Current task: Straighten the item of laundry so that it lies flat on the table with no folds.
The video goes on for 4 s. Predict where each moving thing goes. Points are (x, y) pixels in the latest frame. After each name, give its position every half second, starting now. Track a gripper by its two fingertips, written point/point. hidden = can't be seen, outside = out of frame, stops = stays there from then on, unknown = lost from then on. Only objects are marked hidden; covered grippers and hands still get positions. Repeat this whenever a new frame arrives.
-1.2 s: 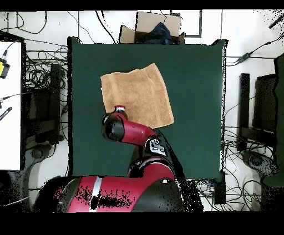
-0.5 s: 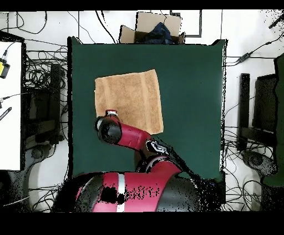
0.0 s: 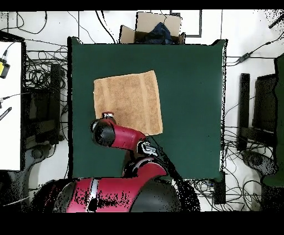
gripper: (110, 119)/(110, 119) (117, 122)/(117, 122) (135, 112)/(135, 112) (146, 88)/(146, 88) (148, 74)/(148, 74) (145, 65)/(145, 65) (143, 64)/(143, 64) (142, 64)/(142, 64) (141, 65)/(141, 65)

